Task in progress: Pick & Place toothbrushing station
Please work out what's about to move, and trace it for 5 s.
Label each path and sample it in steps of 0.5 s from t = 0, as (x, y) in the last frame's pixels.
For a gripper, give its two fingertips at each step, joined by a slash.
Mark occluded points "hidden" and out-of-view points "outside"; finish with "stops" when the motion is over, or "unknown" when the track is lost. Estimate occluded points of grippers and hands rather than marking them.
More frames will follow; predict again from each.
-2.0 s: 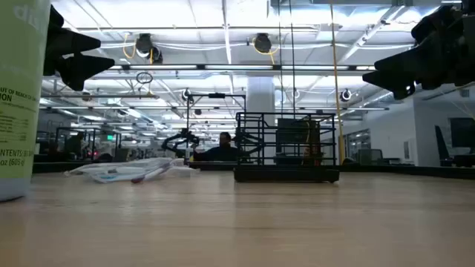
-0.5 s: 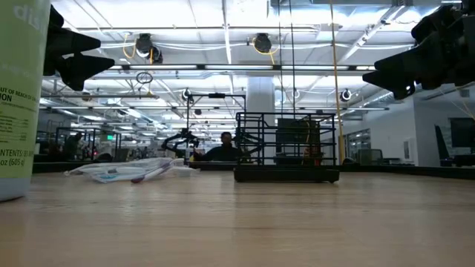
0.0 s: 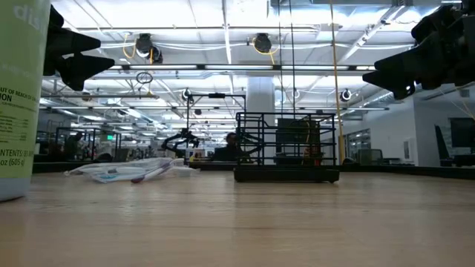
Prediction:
robot's right gripper: (374, 97)/(364, 104) (374, 96)/(364, 104) (374, 97)/(364, 104) (374, 96)/(364, 104) (374, 96)/(364, 104) (374, 96)/(364, 104) (376, 89)/(366, 104) (394, 35)/(375, 64) outside outside outside

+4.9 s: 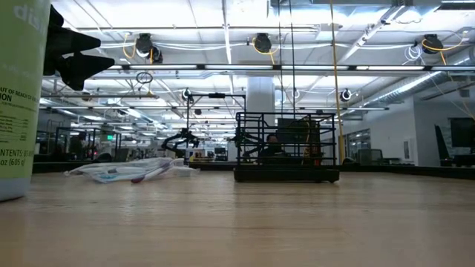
small blue mouthwash bottle: hidden hidden hidden hidden hidden hidden hidden (446, 70) (345, 11) (301, 36) (299, 69)
robot's left gripper: (114, 61)/(99, 44) (114, 61)/(99, 43) (114, 61)/(99, 43) (114, 61)/(99, 43) (114, 61)/(99, 43) (114, 61)/(99, 43) (114, 61)/(99, 43) (114, 61)/(99, 43) (116, 46)/(105, 23) (152, 47)/(150, 22) (251, 51)/(264, 36)
robot's right gripper: outside outside outside outside outside outside outside (432, 69)/(430, 82) (325, 1)/(325, 12) (293, 44)/(294, 50) (294, 72)/(295, 74)

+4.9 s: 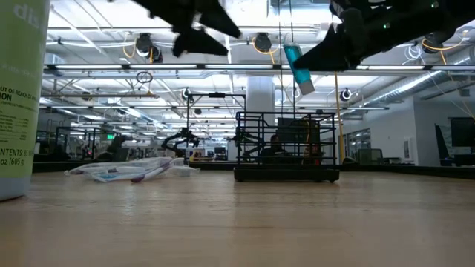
small blue mouthwash bottle: (298, 68) (300, 73) (300, 76) (301, 76) (288, 67) (267, 50) (246, 25) (243, 16) (244, 23) (245, 21) (246, 16)
robot's left gripper: (235, 53)/(247, 37) (277, 54)/(292, 40) (283, 71)/(299, 59) (296, 72)/(305, 63) (293, 66)/(297, 62) (267, 39)/(271, 36) (231, 12)/(232, 5) (239, 15)/(239, 8) (240, 24)/(240, 18) (247, 25)/(248, 19) (247, 24)/(248, 18)
robot's right gripper: (294, 72)/(295, 74) (297, 82)/(300, 82) (296, 80)/(299, 80) (296, 79)/(298, 79) (298, 78)/(300, 78) (323, 76)/(325, 79) (317, 75)/(321, 79) (275, 31)/(274, 45) (268, 22)/(266, 40) (264, 25)/(263, 40) (264, 26)/(263, 36)

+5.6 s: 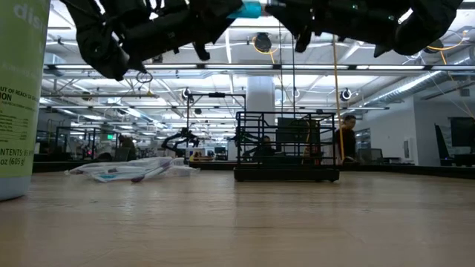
small blue mouthwash bottle: (248, 10) hidden hidden hidden hidden (262, 16) (271, 74) (272, 115) (263, 127) (279, 138) (284, 143)
robot's left gripper: (242, 5)/outside outside outside outside (261, 2)/outside (265, 60)/(269, 51) (226, 78)/(233, 75) (223, 84)/(231, 81) stops
robot's right gripper: (269, 0)/(266, 12) outside/(267, 2) outside outside outside (268, 2)/(267, 8) (263, 68)/(262, 71) (262, 107)/(261, 109) (256, 125)/(255, 127) (268, 127)/(267, 128) (272, 138)/(271, 139)

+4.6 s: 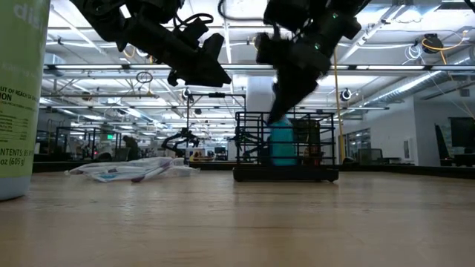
robot's left gripper: (223, 85)/(231, 82) (223, 85)/(231, 81) (223, 84)/(231, 81) (223, 84)/(231, 81) (171, 31)/(174, 24) (134, 26)/(134, 18) (130, 54)/(131, 45) stops
robot's right gripper: (272, 131)/(271, 132) (274, 139)/(272, 140) (275, 103)/(273, 108) (395, 13)/(375, 39) outside outside outside outside outside/(472, 133) outside/(471, 132) outside

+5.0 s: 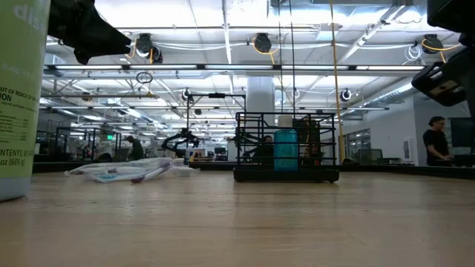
small blue mouthwash bottle: hidden (417, 89) (307, 43) (275, 72) (276, 90) (275, 102) (274, 109) (277, 129) (279, 142) (275, 144) (269, 144)
robot's right gripper: outside (409, 62)/(394, 71) (312, 27)/(306, 32) (277, 63)/(273, 65) (275, 84)/(270, 85) (276, 87)/(271, 88) (276, 99)/(271, 101) (276, 120)/(271, 121) (275, 129)/(270, 130) (268, 127)/(263, 128) (265, 132)/(260, 133)

